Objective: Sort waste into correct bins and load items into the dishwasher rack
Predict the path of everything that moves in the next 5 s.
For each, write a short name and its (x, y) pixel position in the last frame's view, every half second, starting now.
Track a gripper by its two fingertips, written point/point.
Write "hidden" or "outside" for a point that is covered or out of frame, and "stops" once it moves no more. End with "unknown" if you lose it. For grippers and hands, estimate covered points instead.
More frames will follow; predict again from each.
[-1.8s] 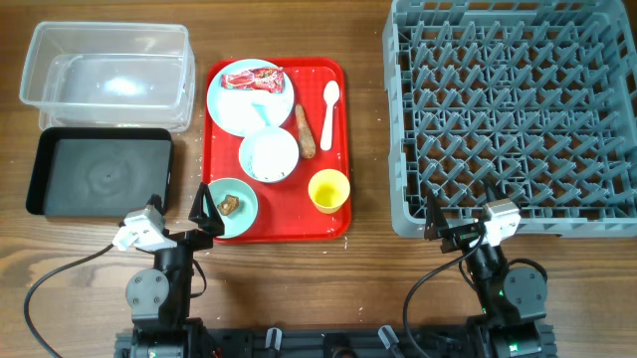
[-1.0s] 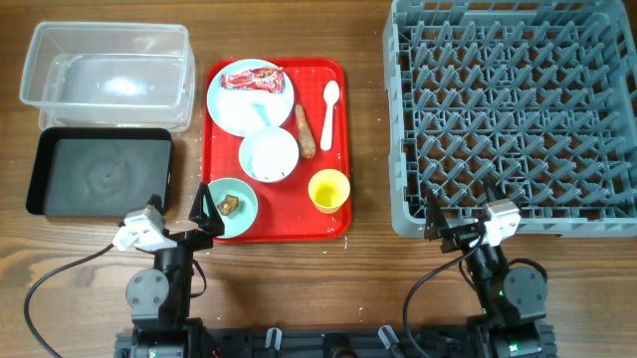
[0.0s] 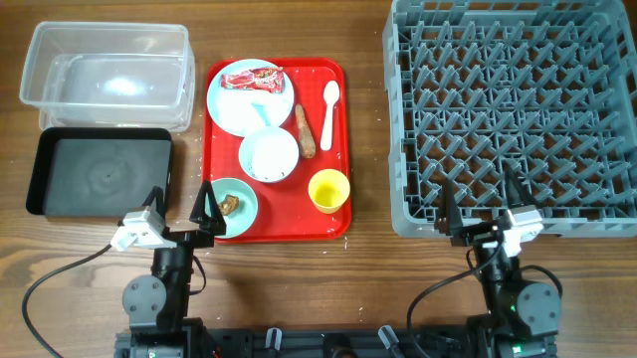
crumpled white napkin: (249, 107) (249, 107) (249, 107) (255, 111) (245, 92) (161, 86) (104, 80) (115, 82) stops
robot's left gripper: (159, 187)/(205, 181) (135, 118)/(191, 109) (213, 66)/(261, 62) (232, 120)/(272, 106) (253, 113)/(253, 113) (142, 86)/(142, 86) (81, 94)/(81, 94) (88, 86)/(121, 52) (246, 54)/(288, 58) (252, 78)/(290, 79) (264, 73)/(264, 73)
robot's right gripper: (447, 178)/(505, 167) (460, 114)/(532, 95) (427, 109)/(486, 90) (404, 125)/(453, 108) (404, 125)/(453, 110) (404, 125)/(452, 110) (404, 124)/(452, 109) (404, 123)/(452, 109) (404, 125)/(452, 111) stops

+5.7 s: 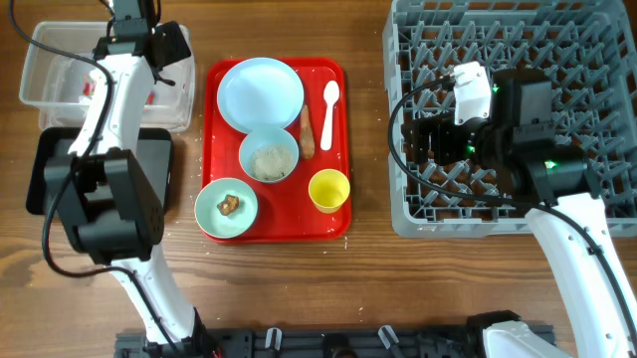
light blue bowl: (269, 154) (269, 157) (269, 160) (269, 162) (237, 139) (123, 165) (103, 152) (97, 144) (101, 139) (169, 118) (264, 93)
white rice: (272, 161) hidden hidden hidden (236, 148) (119, 178) (108, 184) (103, 187) stops
robot's left gripper: (131, 58)/(174, 43) (241, 114)/(280, 110) (289, 168)/(303, 169) (294, 170)/(294, 170) (264, 120)/(264, 120) (134, 150)/(134, 150) (102, 139)/(102, 139) (61, 133)/(61, 133) (64, 135)/(64, 135) (148, 82)/(148, 82) (288, 106)/(288, 106)

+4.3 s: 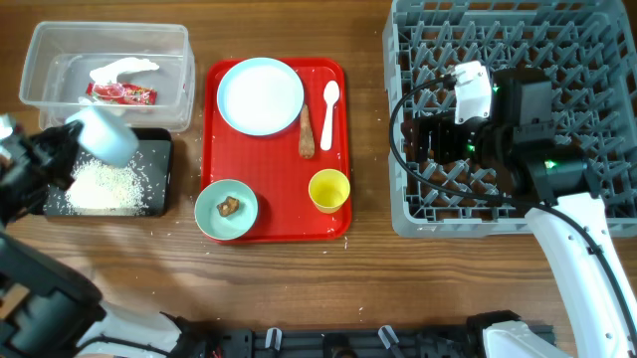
light blue bowl: (104, 136) (267, 92) (259, 96) (259, 98) (259, 98) (255, 100) stops
green bowl: (226, 210) (226, 210) (226, 210) (226, 210) (225, 211) (182, 179) (136, 165) (121, 153) (206, 128) (239, 155) (265, 177)
brown food scrap: (228, 207) (228, 207) (228, 207) (228, 207) hidden (157, 169) hidden hidden (135, 191) hidden hidden
robot's left gripper: (80, 124)/(80, 124) (286, 82)/(286, 82) (273, 106)/(282, 110) (218, 161)/(269, 153) (247, 209)/(258, 205) (257, 152)/(257, 152) (137, 145)/(137, 145) (102, 139)/(102, 139) (207, 113)/(207, 113) (271, 169)/(300, 168) (159, 108)/(195, 87)
robot's right gripper: (404, 126)/(452, 114) (404, 127)/(452, 115) (404, 128)/(452, 115) (400, 126)/(447, 115) (400, 125)/(447, 114) (399, 125)/(447, 115) (400, 125)/(447, 115) (400, 125)/(447, 115) (399, 122)/(446, 112) (391, 110)/(437, 99) (293, 141)/(323, 132)

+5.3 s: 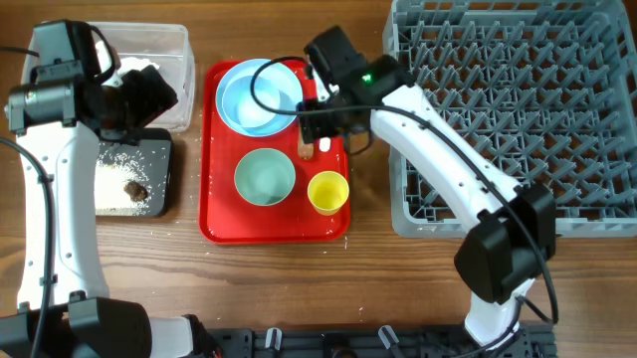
light blue bowl: (253, 101) (253, 101) (253, 101) (253, 101) (253, 101) (253, 101) (253, 103) (315, 96) (470, 74) (466, 85) (452, 89)
green bowl: (265, 177) (260, 174) hidden (448, 18) (422, 50) (416, 59) stops
robot's left gripper: (136, 122)/(174, 94) (107, 134)/(151, 101) stops
robot's right gripper: (307, 133)/(338, 126) (283, 163)/(283, 163) outside (460, 19)/(460, 19) (406, 45)/(420, 26) (265, 76)/(291, 64) (274, 111)/(285, 110) (363, 38)/(363, 38) (486, 74)/(486, 74) (483, 80)/(483, 80) (467, 100)/(468, 100)

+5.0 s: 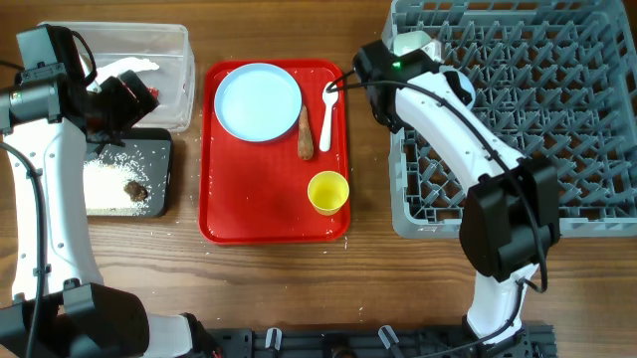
light blue bowl: (452, 89) (425, 121) hidden (425, 121) stops
light blue plate: (258, 102) (258, 102) (258, 102) (253, 113) (281, 116) (371, 83) (462, 49) (479, 44) (474, 57) stops
robot's left gripper: (108, 135)/(151, 101) (108, 135)/(151, 101) (108, 135)/(151, 101) (108, 135)/(151, 101) (108, 135)/(151, 102) (108, 135)/(151, 101) (108, 135)/(151, 101) (108, 135)/(151, 101) (108, 135)/(151, 102) (108, 135)/(151, 101) (127, 120)/(167, 87)
robot's right gripper: (467, 100)/(468, 100) (406, 143)/(439, 122) (278, 79)/(306, 79) (283, 129)/(295, 131) (295, 95)/(295, 95) (587, 17)/(587, 17) (547, 16)/(548, 16) (534, 18)/(535, 18) (521, 26)/(530, 23) (467, 27)/(526, 21) (447, 46)/(504, 47)

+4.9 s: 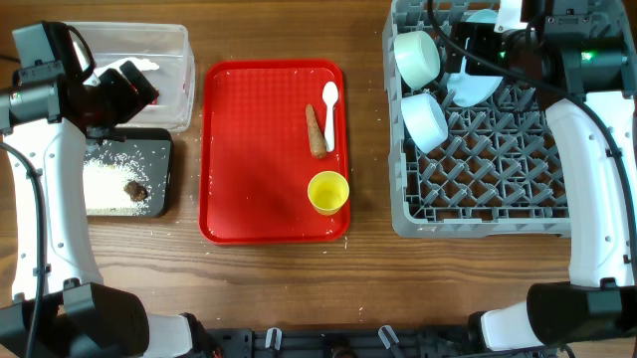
yellow cup: (327, 192) (328, 192) (328, 181) (307, 124) (281, 96) (259, 74) (265, 68) (292, 51) (353, 60) (429, 149) (430, 192)
robot's left gripper: (110, 123)/(152, 90) (279, 151)/(316, 156) (318, 188)/(319, 188) (281, 112)/(281, 111) (261, 83)/(261, 83) (259, 83)/(259, 83) (257, 82)/(257, 82) (261, 87)/(258, 79) (261, 93)/(261, 85) (259, 122)/(272, 118) (260, 125)/(273, 121)
robot's right gripper: (448, 45)/(506, 46) (446, 46)/(504, 48) (443, 50)/(500, 51) (332, 70)/(359, 64) (268, 85)/(278, 68) (264, 86)/(274, 71) (258, 89)/(268, 74) (283, 69)/(293, 57) (348, 60)/(368, 60) (437, 145)/(473, 147) (416, 188)/(459, 193)

